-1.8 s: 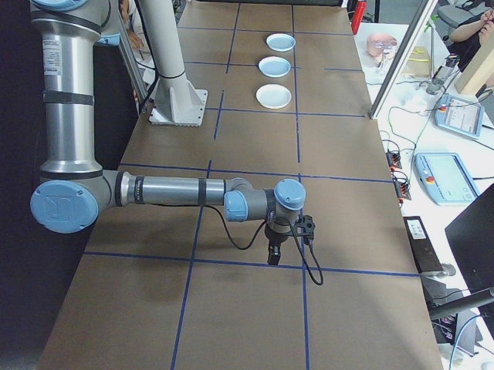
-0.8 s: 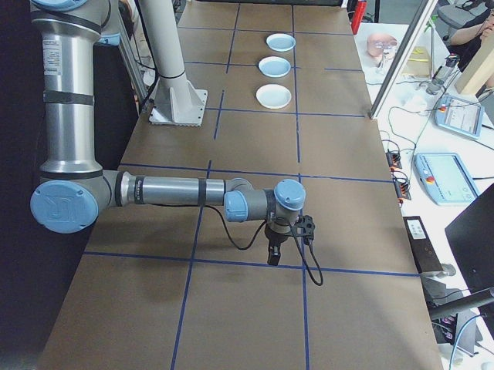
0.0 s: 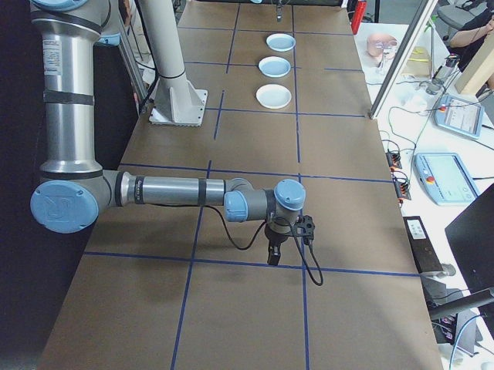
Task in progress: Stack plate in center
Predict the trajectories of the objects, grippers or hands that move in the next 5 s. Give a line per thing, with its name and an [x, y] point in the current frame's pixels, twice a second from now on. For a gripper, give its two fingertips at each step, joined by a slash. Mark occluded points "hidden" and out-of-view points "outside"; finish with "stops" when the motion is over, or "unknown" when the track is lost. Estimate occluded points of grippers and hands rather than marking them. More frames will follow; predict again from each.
light blue plate: [280, 42] [280, 42] [280, 42] [280, 42] [280, 42] [280, 42] [279, 43] [279, 42] [280, 40] [278, 46] [275, 56]
right gripper: [279, 22]/[279, 18] [283, 29]/[283, 26] [283, 33]/[283, 30] [282, 36]/[282, 33] [281, 37]/[281, 34] [280, 37]/[280, 34] [279, 37]/[279, 34] [278, 36]/[278, 33] [278, 35]/[278, 33] [276, 41]/[276, 38] [273, 50]/[273, 48]

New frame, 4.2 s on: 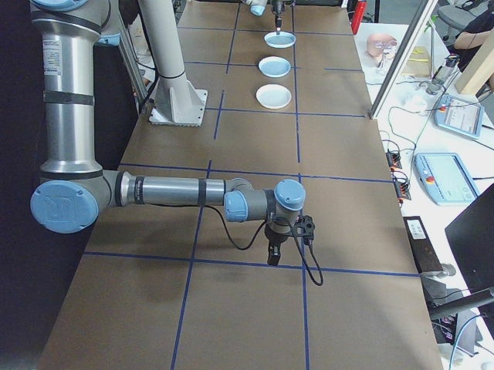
light blue plate: [280, 39] [277, 50] [274, 60] [273, 63] [272, 63] [273, 63] [274, 63] [276, 62] [275, 63] stops
right gripper: [278, 35]/[278, 32] [275, 44]/[275, 42] [272, 54]/[272, 52] [271, 57]/[271, 54] [270, 57]/[270, 55] [271, 57]/[271, 54] [273, 56]/[273, 54] [274, 55]/[274, 52] [276, 54]/[275, 51] [277, 53]/[275, 50] [277, 60]/[275, 57]

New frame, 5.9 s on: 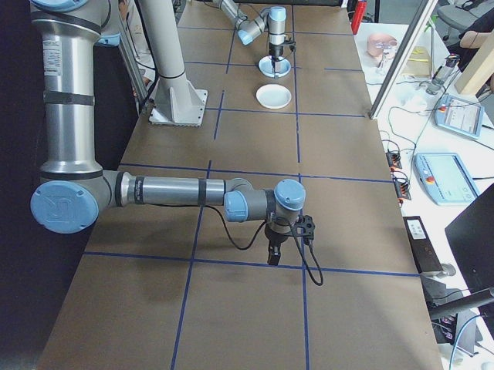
white plate: [273, 96] [273, 96] [273, 96] [275, 95] [278, 94] [281, 92] [282, 78] [282, 65] [278, 59] stops
right gripper: [276, 78]/[274, 74] [274, 82]/[273, 79] [273, 86]/[272, 83] [273, 87]/[273, 84] [276, 84]/[276, 81] [279, 81]/[279, 79] [281, 67]/[281, 65] [281, 55]/[281, 53] [277, 49]/[277, 47] stops

